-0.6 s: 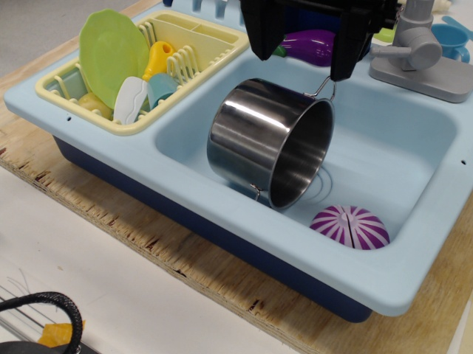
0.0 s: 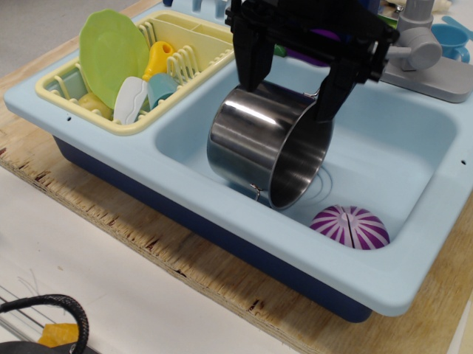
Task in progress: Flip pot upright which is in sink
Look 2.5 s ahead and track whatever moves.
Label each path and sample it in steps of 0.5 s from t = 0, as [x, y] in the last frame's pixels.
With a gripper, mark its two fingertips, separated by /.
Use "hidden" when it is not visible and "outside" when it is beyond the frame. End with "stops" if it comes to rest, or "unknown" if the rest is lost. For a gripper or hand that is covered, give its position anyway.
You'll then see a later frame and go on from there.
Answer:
stainless steel pot: [271, 143] [271, 143] [272, 142] [273, 138] [265, 128] [284, 124]
black robot gripper: [249, 91]/[321, 122] [251, 96]/[320, 136] [266, 106]/[327, 145] [264, 108]/[316, 142] [236, 84]/[282, 111] [242, 91]/[266, 101]

